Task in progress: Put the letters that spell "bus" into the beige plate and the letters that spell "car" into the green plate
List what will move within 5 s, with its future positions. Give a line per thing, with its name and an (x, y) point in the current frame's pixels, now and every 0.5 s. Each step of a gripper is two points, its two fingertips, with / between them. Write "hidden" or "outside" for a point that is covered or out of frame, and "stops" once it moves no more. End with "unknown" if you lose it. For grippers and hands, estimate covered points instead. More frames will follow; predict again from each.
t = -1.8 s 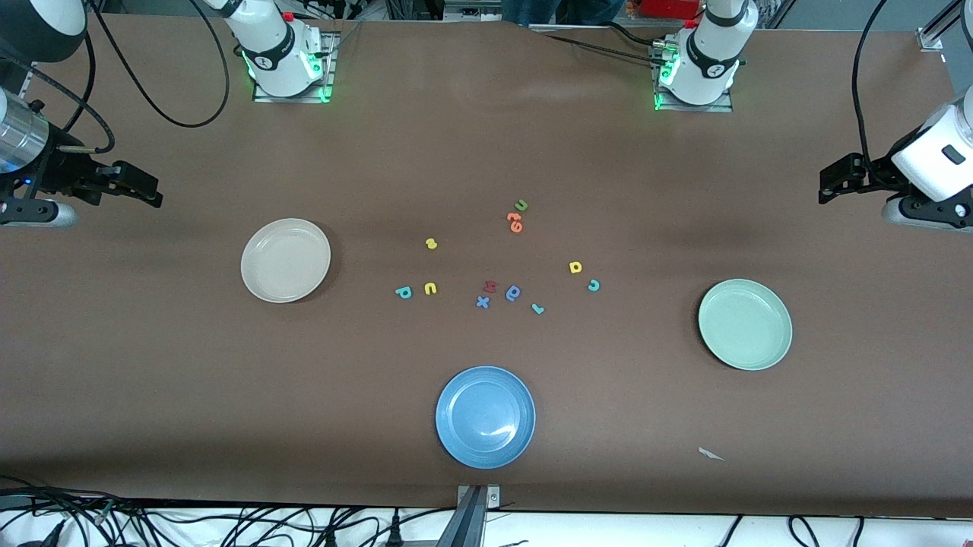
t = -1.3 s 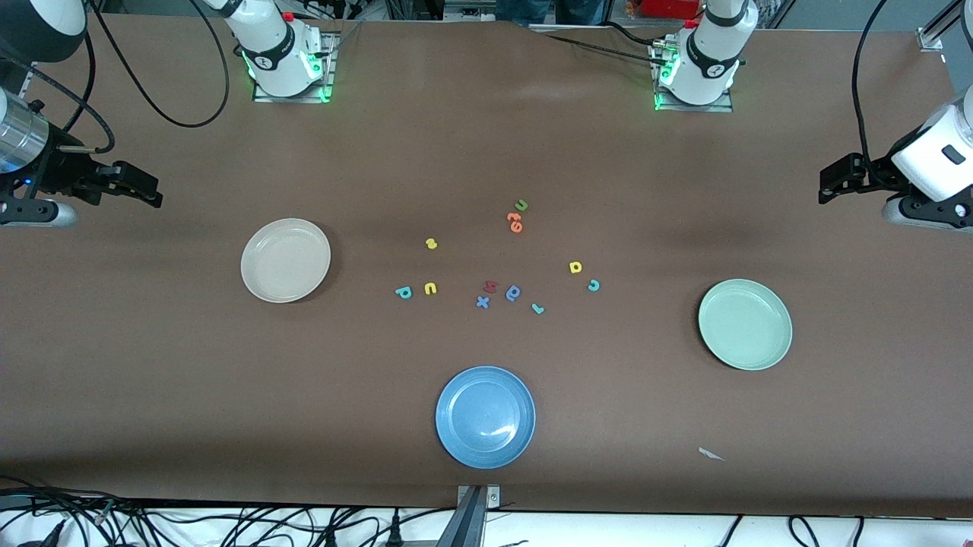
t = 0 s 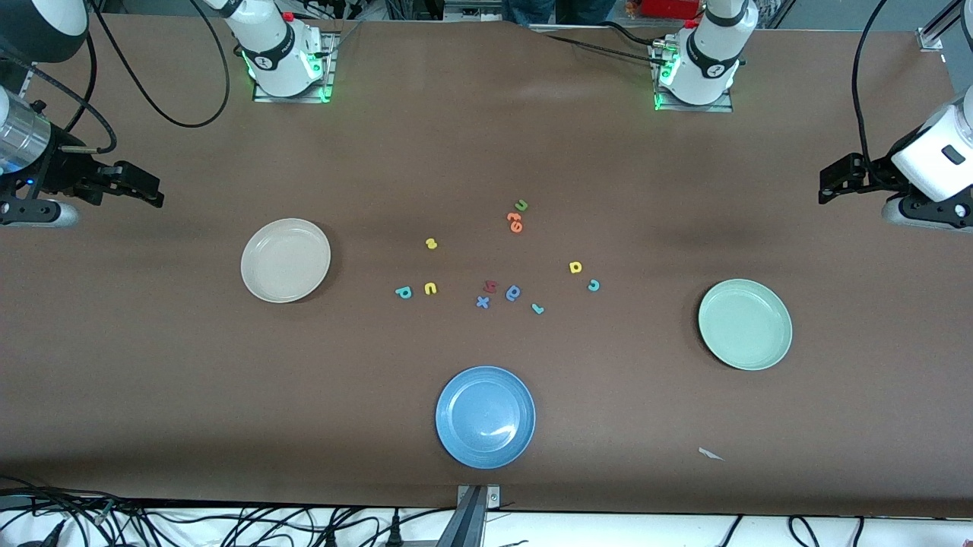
robot's left gripper: (821, 199)/(885, 207) (821, 199)/(885, 207) (821, 199)/(885, 207) (821, 199)/(885, 207) (791, 212)/(848, 220) (683, 256)/(733, 260) (583, 273)/(626, 268) (557, 278)/(595, 270) (556, 278)/(591, 271) (562, 273)/(587, 268) (565, 272)/(583, 268)
robot's right gripper: (104, 200)/(159, 202) (111, 201)/(167, 202) (113, 201)/(169, 202) (113, 201)/(169, 201) (161, 218)/(215, 216) (290, 259)/(333, 266) (364, 284)/(389, 308) (390, 284)/(406, 309) (400, 289)/(407, 300) (382, 292)/(390, 299) (304, 262)/(315, 267)

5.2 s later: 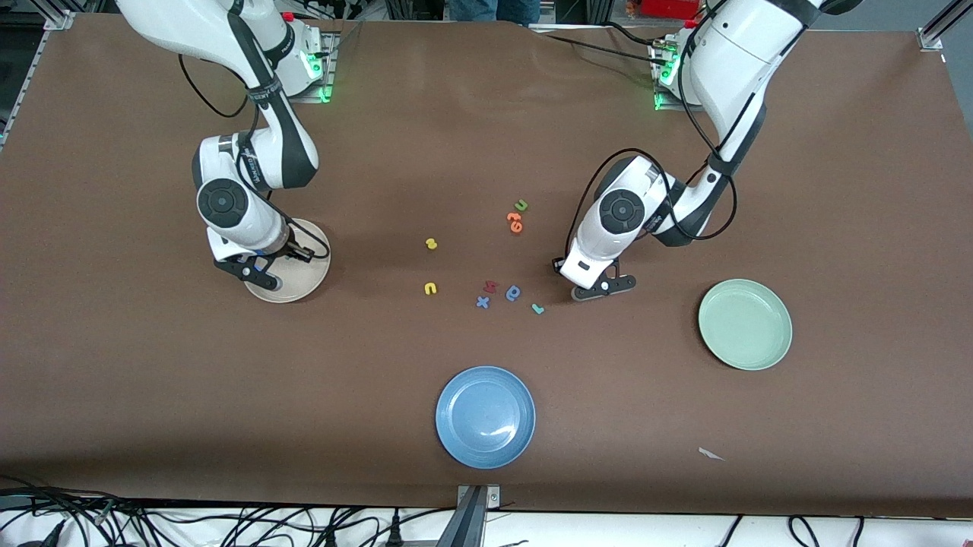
yellow letter s: (432, 243) (432, 243) (432, 243) hidden hidden hidden hidden hidden hidden hidden (277, 261)
robot's left gripper: (567, 272)/(582, 269) (569, 272)/(580, 269) (585, 272)/(597, 270) (661, 299)/(674, 299) (740, 313)/(753, 316) (711, 324)/(749, 332) (637, 318)/(678, 318) (582, 290)/(619, 285) (582, 286)/(609, 281) (584, 285)/(605, 281) (586, 286)/(597, 283)
robot's right gripper: (289, 252)/(299, 257) (278, 245)/(308, 258) (351, 234)/(384, 250) (407, 243)/(427, 255) (422, 241)/(440, 254) (426, 243)/(436, 250) (406, 251)/(415, 257) (307, 261)/(318, 265) (268, 260)/(280, 262) (271, 266)/(309, 273) (364, 272)/(402, 288)

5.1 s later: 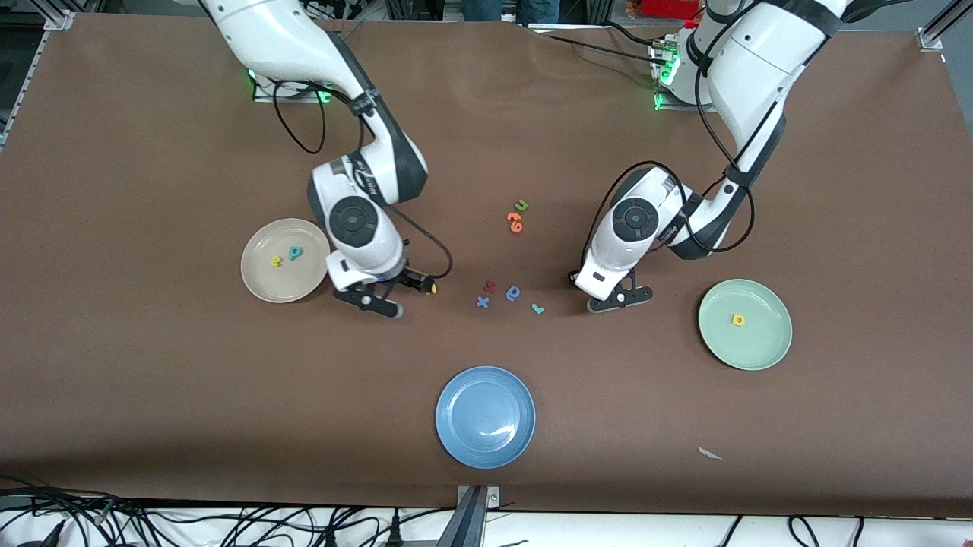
yellow letter u: (430, 289) (430, 289) (430, 289) (430, 289) hidden hidden hidden hidden (299, 239) stops
robot's left gripper: (586, 286)/(597, 283) (629, 301)/(641, 299) (715, 313)/(727, 315) (697, 315)/(735, 324) (598, 303)/(638, 295) (543, 306)/(578, 289) (523, 317)/(553, 296) (530, 316)/(547, 303) (528, 312)/(542, 302) (533, 307)/(537, 304) (537, 307)/(541, 304)
robot's right gripper: (381, 275)/(420, 288) (399, 286)/(438, 285) (418, 287)/(439, 286) (423, 290)/(437, 290) (394, 293)/(405, 293) (302, 270)/(313, 270) (285, 241)/(303, 241) (263, 255)/(306, 255) (233, 245)/(283, 244) (167, 247)/(223, 248) (127, 208)/(187, 208)

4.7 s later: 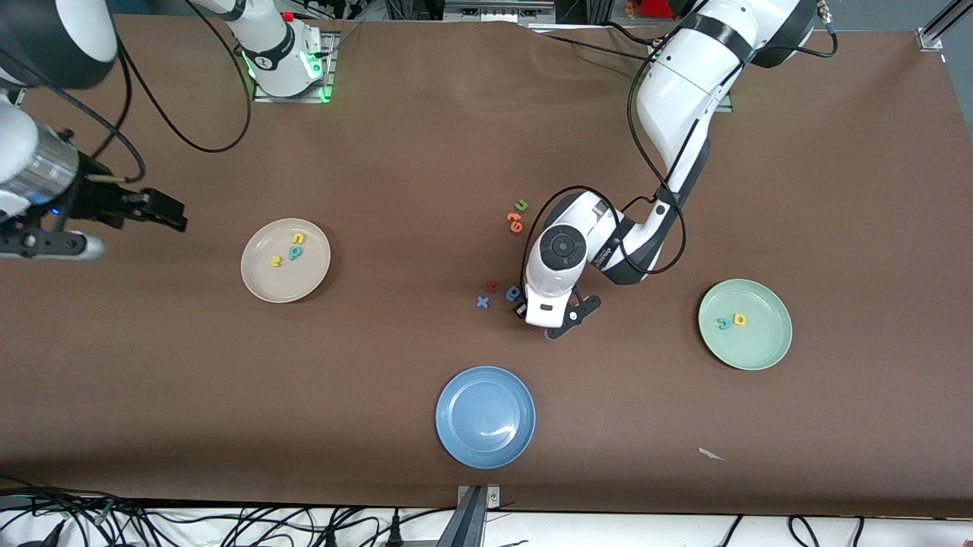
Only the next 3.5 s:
robot's left gripper: (533, 307)/(537, 304) (558, 310)/(562, 308) (652, 321)/(656, 320) (728, 324)/(733, 324) (745, 325)/(766, 326) (743, 328)/(790, 331) (765, 302)/(817, 304) (808, 214)/(870, 217)
robot's right gripper: (127, 224)/(184, 227) (124, 205)/(182, 206) (95, 196)/(155, 200) (101, 198)/(161, 201) (101, 195)/(159, 198) stops

